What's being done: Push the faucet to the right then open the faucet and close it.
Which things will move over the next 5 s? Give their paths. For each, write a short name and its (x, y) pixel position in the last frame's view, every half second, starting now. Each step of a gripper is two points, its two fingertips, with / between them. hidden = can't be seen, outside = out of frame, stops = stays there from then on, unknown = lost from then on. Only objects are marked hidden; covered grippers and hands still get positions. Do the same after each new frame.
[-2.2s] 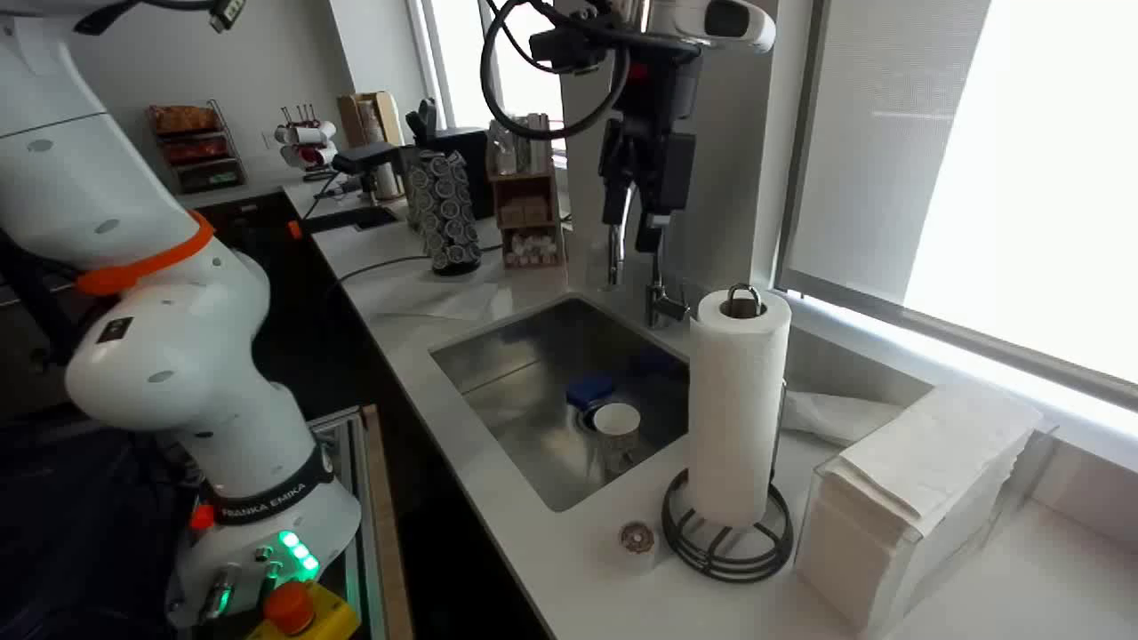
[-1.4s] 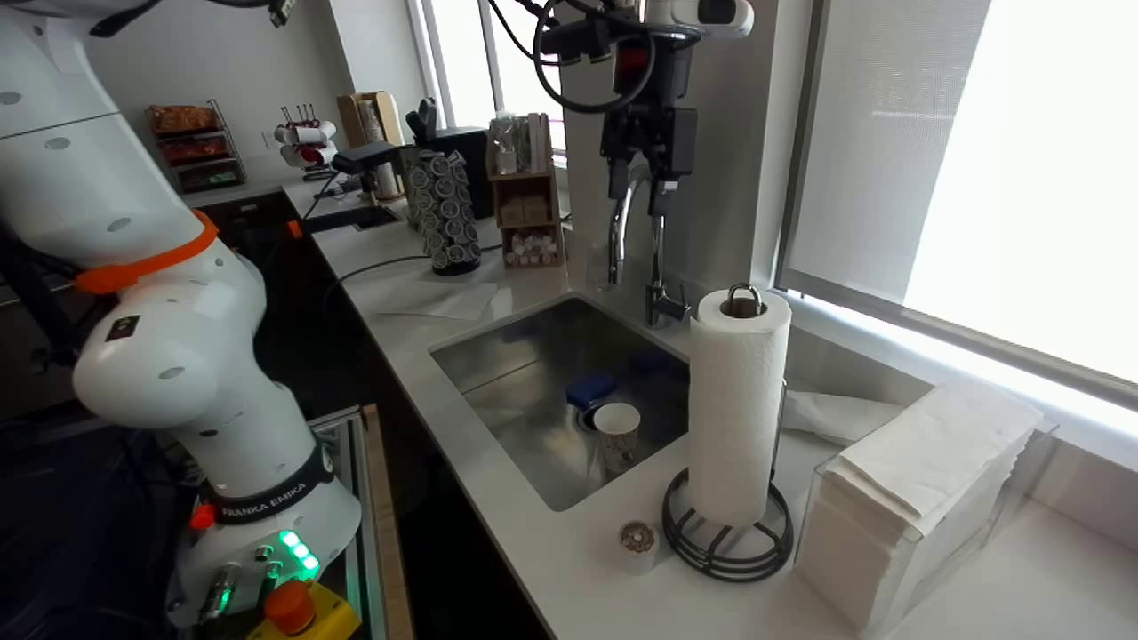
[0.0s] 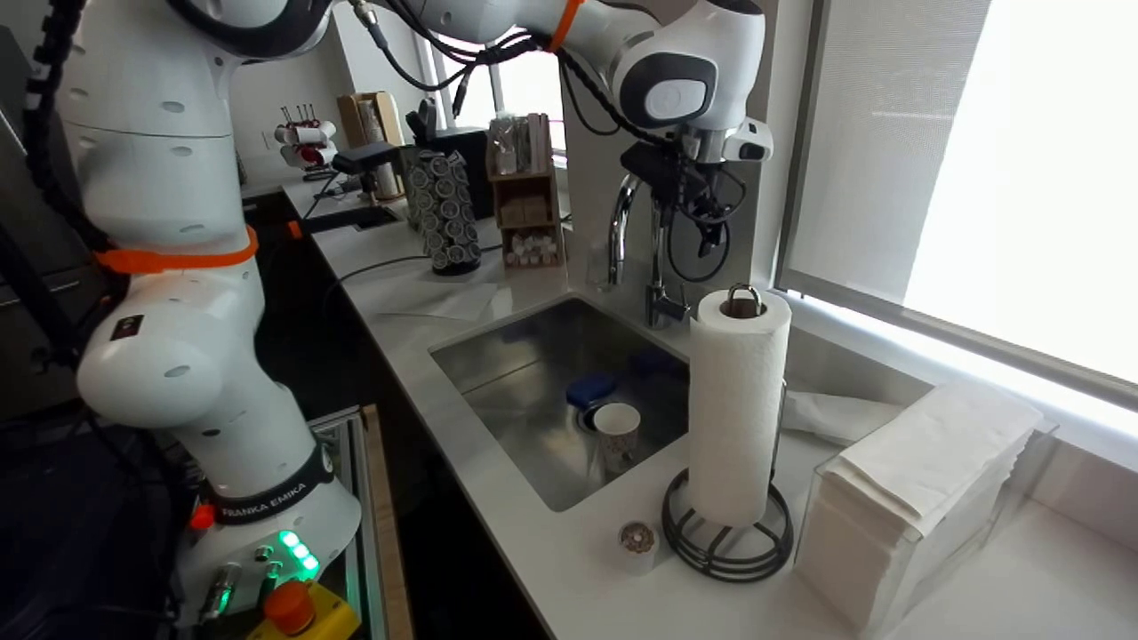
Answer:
gripper: (703, 256)/(666, 229) (696, 253)/(661, 224) (703, 270)/(671, 238) (702, 292)/(674, 261) (699, 295)/(677, 271) (694, 294)/(677, 275) (693, 294)/(676, 275) (702, 279)/(685, 262) (711, 253)/(688, 230) (710, 239)/(682, 213) (704, 159)/(662, 136)

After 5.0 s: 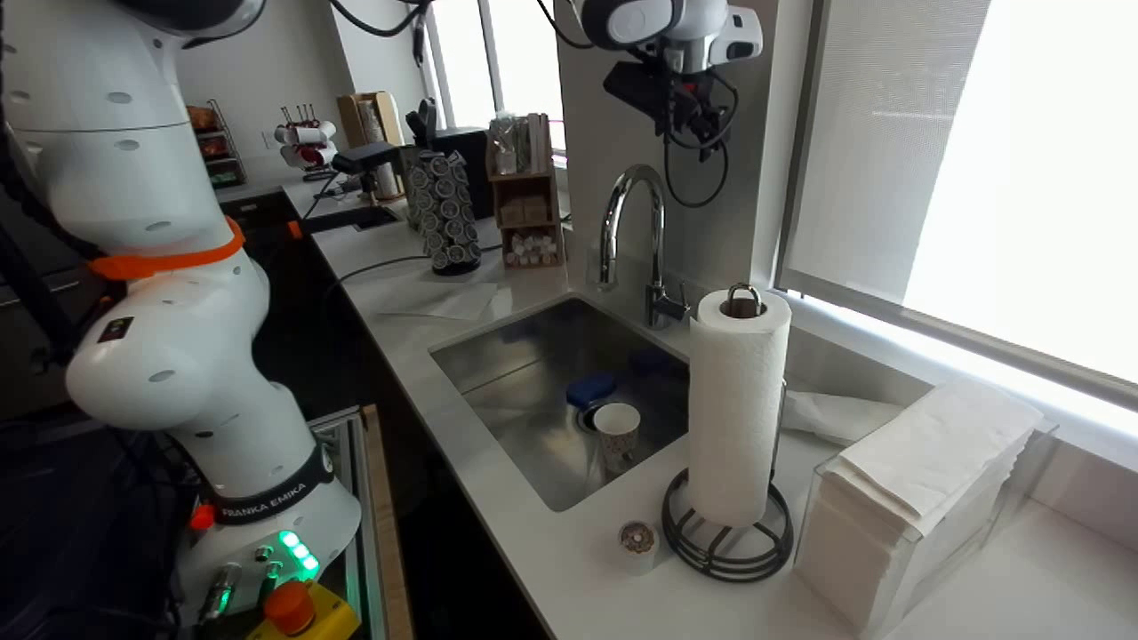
gripper: (704, 159)/(662, 136) (643, 140)/(597, 126) (599, 177)/(564, 165) (599, 188)/(590, 185) (616, 192)/(615, 192) (620, 192)/(619, 192) (622, 193)/(622, 193) (617, 176)/(616, 176) (658, 128)/(658, 128) (686, 185)/(686, 185) (684, 236)/(684, 235)

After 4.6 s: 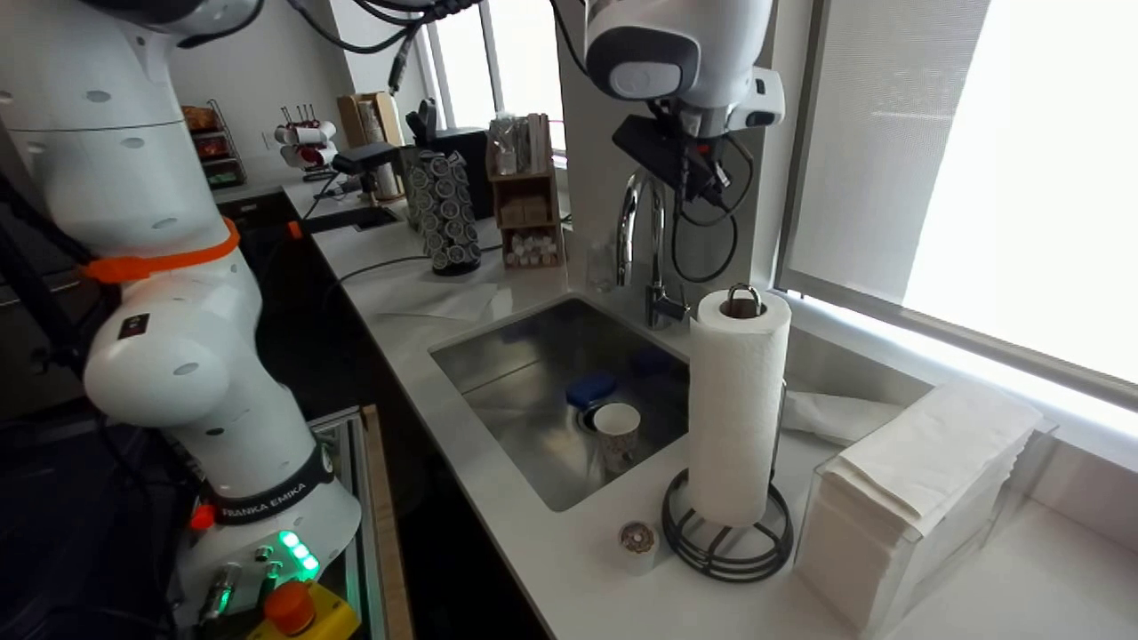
gripper: (686, 198)/(686, 198) (682, 241)/(682, 241) (677, 252)/(677, 252) (678, 249)/(678, 249) (676, 254)/(675, 253) (683, 266)/(683, 266) (681, 269)/(681, 269) (681, 276)/(681, 276) stops

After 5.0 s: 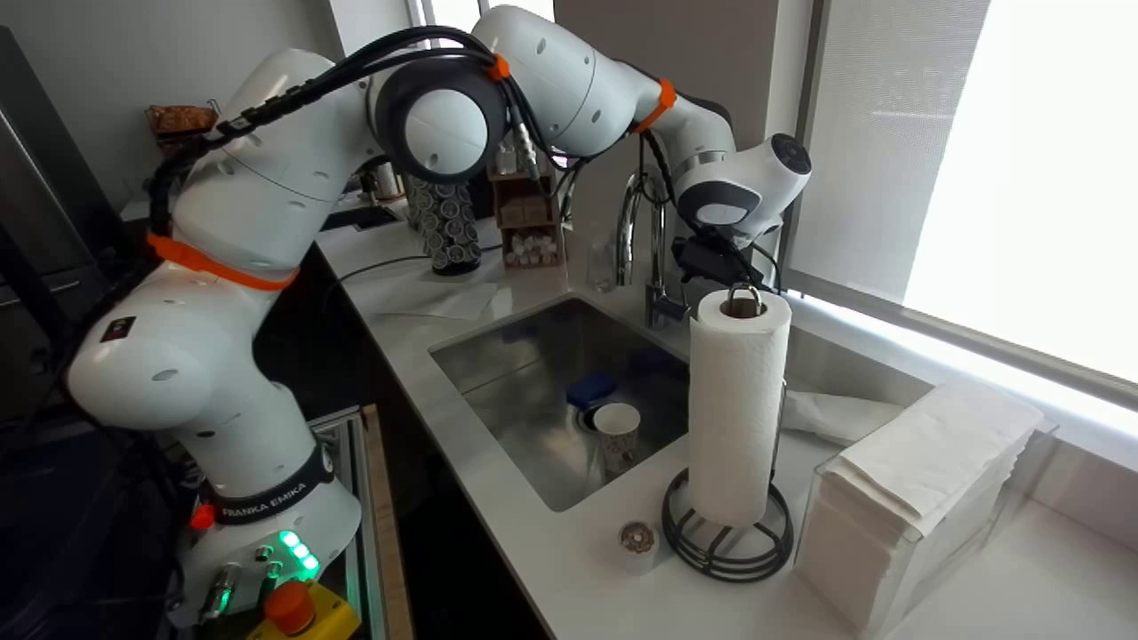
gripper: (685, 282)/(684, 281) (686, 283)/(686, 283) (690, 290)/(689, 290) (698, 280)/(697, 280) (700, 296)/(699, 295) (692, 299)/(692, 299) (691, 298)/(690, 298) (686, 292)/(685, 292) (699, 276)/(699, 275) (704, 237)/(703, 236) (707, 166)/(672, 159)

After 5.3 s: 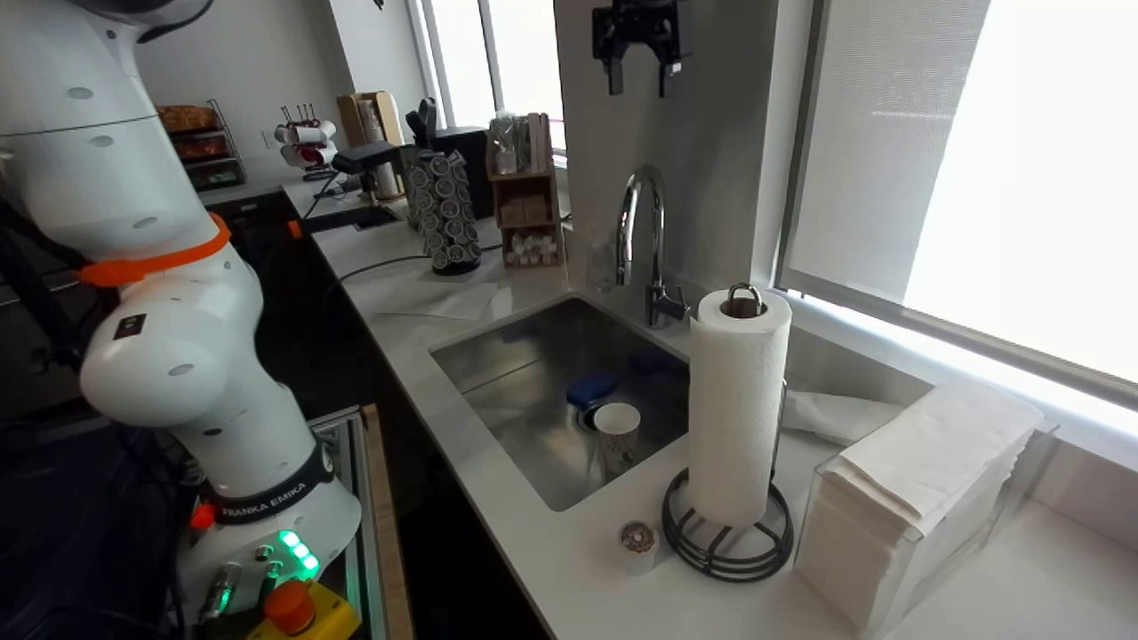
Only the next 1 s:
gripper: (668, 99)/(622, 97) (584, 93)/(558, 91) (584, 95)/(560, 92)

